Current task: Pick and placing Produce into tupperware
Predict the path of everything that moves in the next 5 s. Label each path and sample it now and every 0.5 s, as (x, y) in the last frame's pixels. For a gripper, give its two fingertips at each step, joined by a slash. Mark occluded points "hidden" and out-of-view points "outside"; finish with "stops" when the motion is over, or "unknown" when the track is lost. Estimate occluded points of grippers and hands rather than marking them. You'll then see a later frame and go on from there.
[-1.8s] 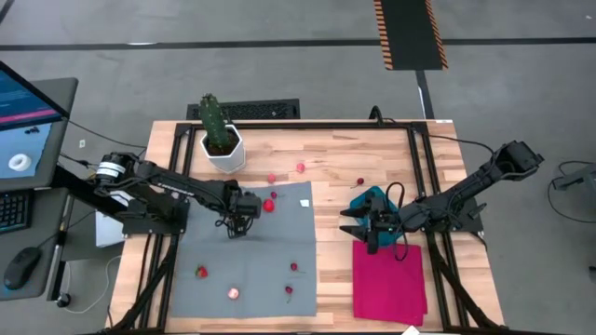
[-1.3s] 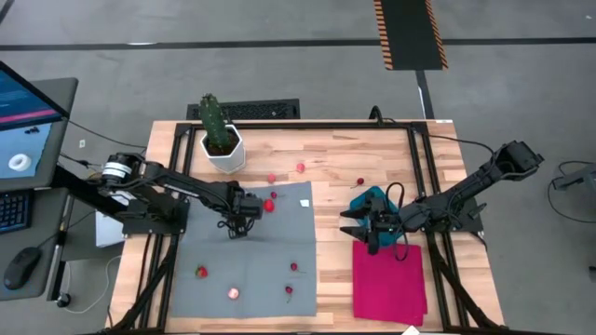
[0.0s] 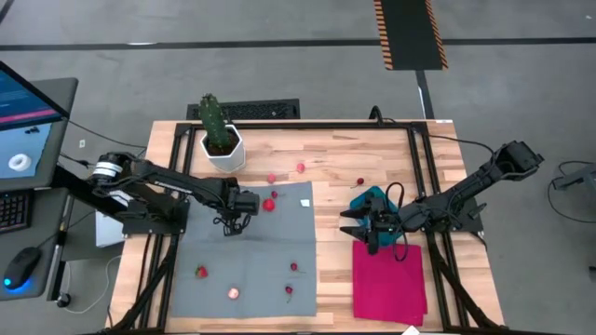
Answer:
yellow toy banana: hidden (255, 212) (242, 215) (238, 215) (240, 212) (242, 209) (249, 206) (259, 210) (268, 215) (273, 218) (278, 221)
robot's left gripper: (236, 210)/(236, 211) (254, 212)/(254, 213) (240, 215)/(240, 216) (232, 214)/(232, 215) (234, 206)/(233, 207) (239, 207)/(239, 208) (247, 203)/(247, 204) (259, 209)/(258, 210) (271, 214)/(271, 215) (278, 219)/(278, 220) (278, 219)/(278, 220)
robot's right gripper: (340, 228)/(340, 214) (341, 229)/(341, 214) (359, 235)/(355, 216) (374, 229)/(369, 212) (366, 212)/(363, 198) (350, 213)/(349, 199) (309, 222)/(311, 205) (282, 229)/(283, 211) (277, 231)/(277, 213) (277, 230)/(277, 218) (277, 226)/(277, 223)

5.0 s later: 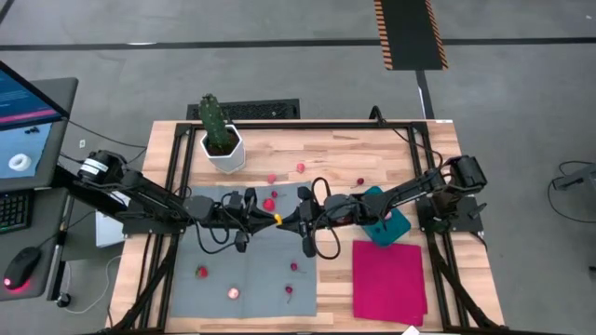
yellow toy banana: (278, 221) (278, 221) (289, 214) (316, 195) hidden hidden hidden hidden (371, 218) stops
robot's left gripper: (278, 219)/(278, 220) (275, 210)/(274, 219) (256, 202)/(255, 217) (237, 186)/(239, 200) (235, 187)/(237, 200) (235, 187)/(237, 200) (235, 187)/(237, 200) (235, 186)/(237, 199) stops
robot's right gripper: (277, 226)/(277, 223) (277, 226)/(277, 223) (288, 219)/(288, 216) (315, 200)/(315, 197) (355, 195)/(356, 193) (372, 215)/(374, 213) (374, 217)/(378, 213) (362, 209)/(370, 199) (342, 185)/(347, 174) (351, 177)/(353, 164) (355, 185)/(355, 175)

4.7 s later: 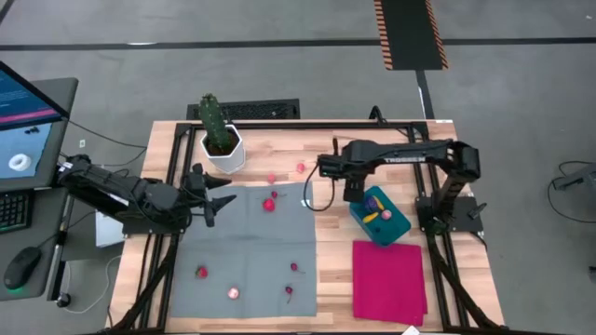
dark red cherry: hidden hidden hidden (360, 181) (360, 181) (360, 181) (361, 184) (350, 180) (326, 170) (307, 165) (335, 178)
robot's left gripper: (232, 182)/(236, 196) (232, 183)/(236, 196) (233, 184)/(237, 198) (233, 185)/(237, 199) (232, 185)/(236, 198) (232, 185)/(236, 199) (233, 186)/(237, 199) (234, 187)/(238, 200) (234, 187)/(238, 201) (234, 199)/(231, 215) (225, 194)/(220, 211)
robot's right gripper: (354, 181)/(355, 169) (354, 186)/(355, 177) (351, 191)/(350, 183) (351, 191)/(351, 185) (352, 192)/(351, 186) (353, 192)/(353, 186) (354, 192)/(354, 188) (344, 180)/(344, 180) (318, 175)/(318, 175) (305, 163)/(305, 163) (332, 174)/(332, 174)

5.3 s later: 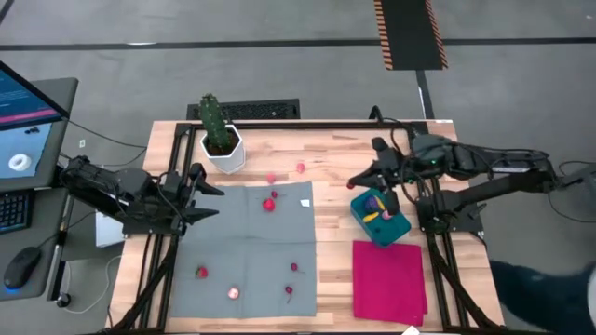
dark red cherry: (350, 185) (360, 195) (369, 206) (374, 215) (377, 220) (376, 212) (375, 212) (373, 228) stops
robot's left gripper: (225, 194)/(220, 211) (226, 197)/(221, 214) (219, 201)/(212, 219) (208, 189)/(202, 206) (222, 177)/(222, 191) (223, 190)/(219, 205) (232, 194)/(229, 208) (232, 193)/(229, 208) (230, 183)/(230, 196) (228, 177)/(226, 189) (239, 182)/(242, 193)
robot's right gripper: (350, 181)/(350, 181) (362, 191)/(362, 191) (375, 204)/(375, 203) (378, 212)/(378, 212) (379, 216)/(379, 216) (378, 211)/(378, 211) (375, 208)/(375, 207) (373, 206)/(375, 200) (375, 197)/(376, 191) (374, 195)/(375, 188) (372, 201)/(371, 195)

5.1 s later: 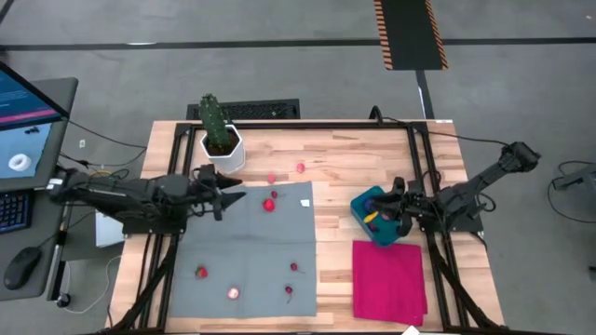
robot's left gripper: (243, 182)/(246, 193) (251, 181)/(255, 195) (249, 188)/(252, 200) (253, 189)/(255, 200) (257, 193)/(258, 204) (261, 198)/(261, 204) (259, 201)/(259, 201) (258, 200)/(258, 200) (257, 196)/(257, 201) stops
robot's right gripper: (371, 203)/(370, 197) (365, 209)/(365, 203) (367, 218)/(365, 212) (367, 219)/(366, 213) stops

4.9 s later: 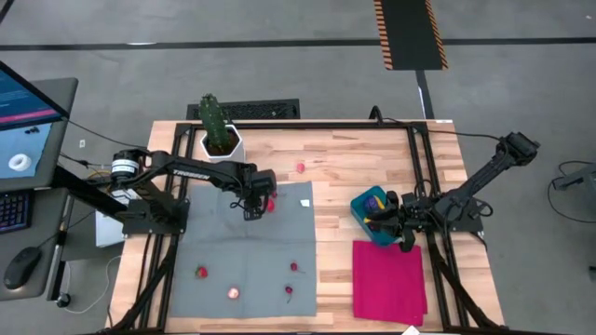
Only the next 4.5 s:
red toy strawberry: (268, 205) (268, 205) (268, 205) (272, 197) (275, 195) (264, 208) (244, 215) (231, 204) (238, 204) (253, 192)
robot's left gripper: (257, 194)/(258, 201) (256, 196)/(257, 203) (258, 198)/(258, 199) (260, 196)/(260, 196) (267, 189)/(267, 189) (260, 200)/(260, 200) (241, 211)/(241, 211) (227, 203)/(227, 203) (237, 203)/(237, 203) (245, 189)/(245, 189)

